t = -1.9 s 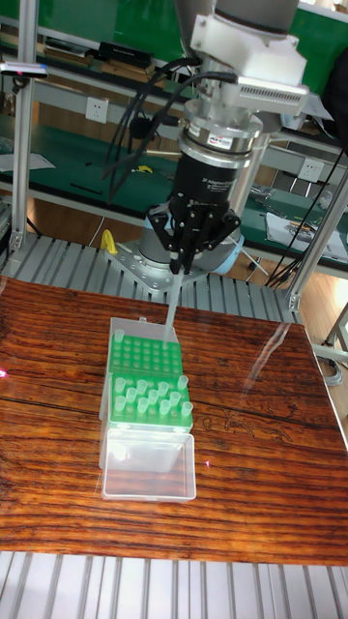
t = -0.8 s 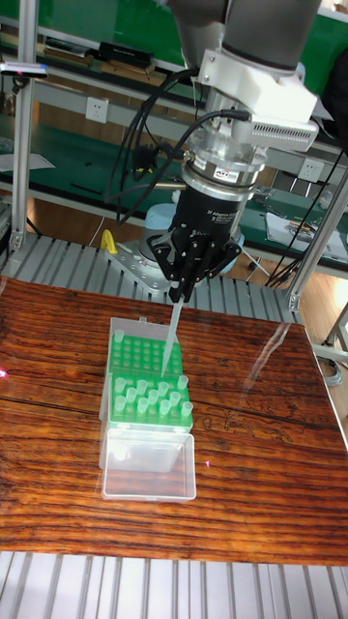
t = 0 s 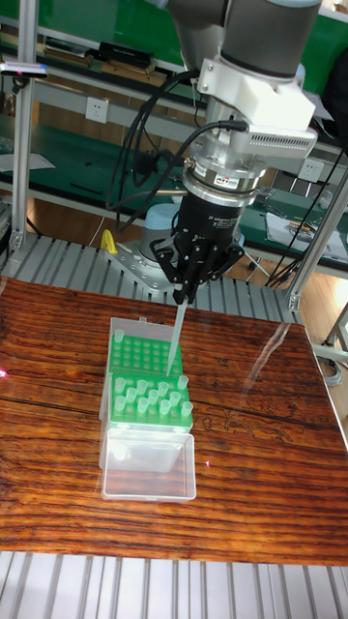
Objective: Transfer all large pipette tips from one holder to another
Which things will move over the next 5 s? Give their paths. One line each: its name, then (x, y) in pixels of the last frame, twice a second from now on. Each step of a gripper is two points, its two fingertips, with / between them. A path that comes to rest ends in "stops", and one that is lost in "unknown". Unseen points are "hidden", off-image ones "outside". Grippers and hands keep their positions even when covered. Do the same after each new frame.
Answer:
translucent pipette tip: (177, 333) (176, 332) (176, 330) (176, 328) (172, 326) (169, 324) (169, 324) (170, 325) (171, 326) stops
black two-finger gripper: (179, 303)/(190, 303) (179, 302)/(190, 302) (178, 300)/(189, 300) (178, 299)/(189, 298) (175, 297)/(186, 296) (171, 295)/(182, 295) (171, 295)/(182, 295) (172, 296)/(183, 295) (173, 296)/(184, 296) stops

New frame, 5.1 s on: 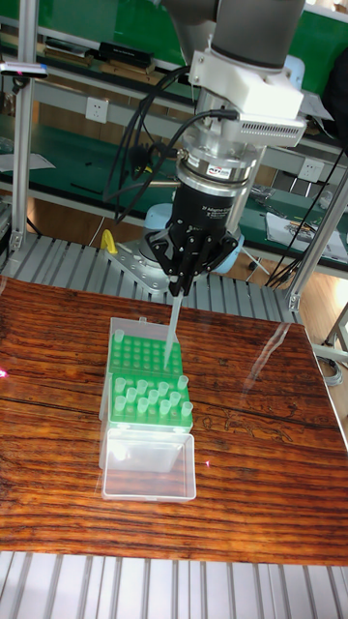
translucent pipette tip: (173, 326) (179, 323) (180, 322) (179, 322) (177, 323) (178, 325) (177, 326) (171, 326) (166, 329) (161, 332) (160, 335)
black two-finger gripper: (175, 296)/(186, 295) (180, 292)/(191, 291) (181, 290)/(193, 290) (180, 290)/(191, 290) (179, 290)/(190, 290) (180, 293)/(191, 293) (179, 295)/(190, 295) (173, 296)/(184, 295) (168, 299)/(179, 298) (163, 301)/(174, 300) (162, 304)/(173, 303)

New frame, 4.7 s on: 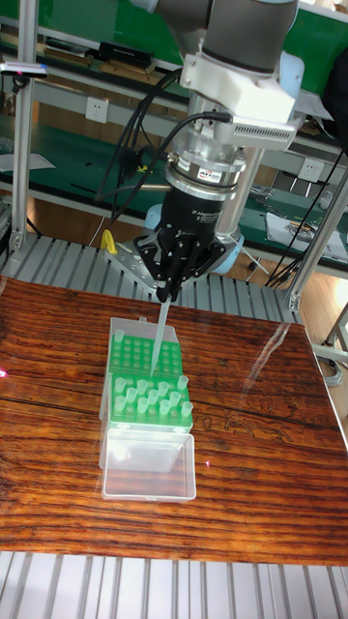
translucent pipette tip: (160, 332) (160, 336) (159, 339) (158, 342) (157, 345) (155, 357) (152, 377) (150, 396) (149, 400) stops
black two-finger gripper: (162, 302)/(173, 301) (162, 306)/(173, 305) (161, 309)/(172, 308) (160, 312)/(171, 311) (159, 314)/(170, 314) (158, 318)/(170, 317) (157, 322)/(172, 321) (156, 327)/(173, 325) (145, 327)/(163, 325) (133, 326)/(151, 324) (120, 325)/(138, 324)

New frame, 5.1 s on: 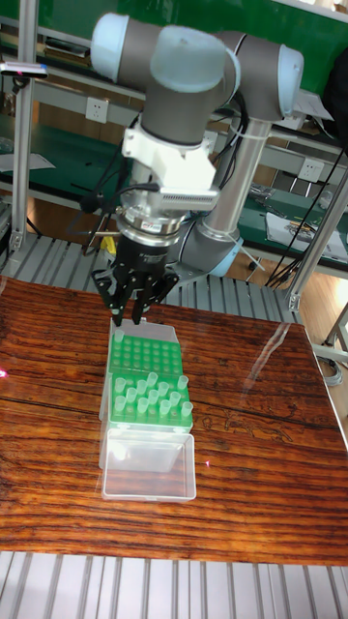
translucent pipette tip: (117, 356) (117, 356) (117, 356) (117, 356) (117, 356) (117, 356) (117, 355) (118, 355) (118, 353) (120, 349) (121, 346)
black two-finger gripper: (117, 325)/(136, 324) (115, 331)/(133, 329) (112, 336)/(131, 334) (112, 339)/(129, 337) (113, 340)/(128, 339) (114, 341)/(127, 340) (115, 340)/(127, 340) (116, 339)/(127, 338) (117, 337)/(128, 336) (119, 333)/(130, 332) (121, 328)/(132, 327)

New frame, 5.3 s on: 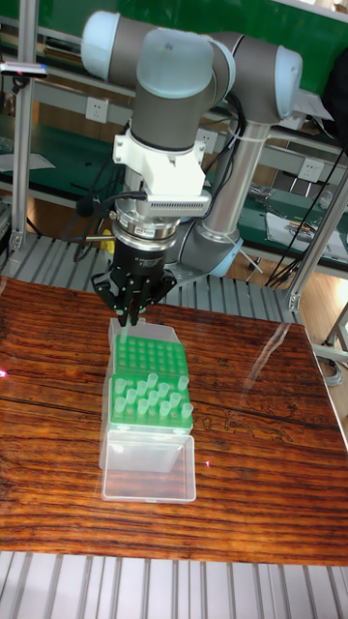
translucent pipette tip: (122, 343) (125, 333) (127, 324) (130, 315) (133, 302) (136, 304) (140, 308) (142, 311) (141, 314) (140, 317) (139, 319)
black two-finger gripper: (123, 326)/(133, 325) (126, 314)/(136, 313) (128, 302)/(139, 301) (131, 292)/(142, 291) (134, 278)/(145, 277) (137, 278)/(149, 277) (142, 277)/(154, 277) (144, 279)/(156, 278) (142, 283)/(155, 282) (141, 287)/(153, 287) (139, 289)/(152, 289)

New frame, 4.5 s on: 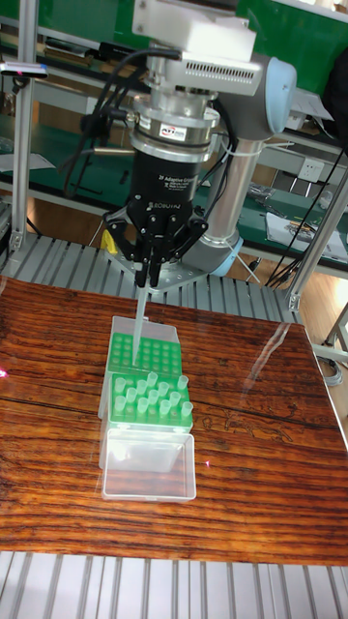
translucent pipette tip: (140, 317) (139, 319) (138, 322) (138, 327) (137, 332) (136, 335) (136, 339) (136, 341) (136, 342) stops
black two-finger gripper: (141, 287)/(153, 287) (139, 289)/(152, 289) (138, 292)/(151, 292) (137, 297)/(150, 297) (136, 302)/(149, 302) (136, 305)/(149, 305) (136, 309)/(149, 309) (136, 311)/(148, 311) (137, 313)/(149, 313) (139, 314)/(151, 314) (139, 315)/(151, 315)

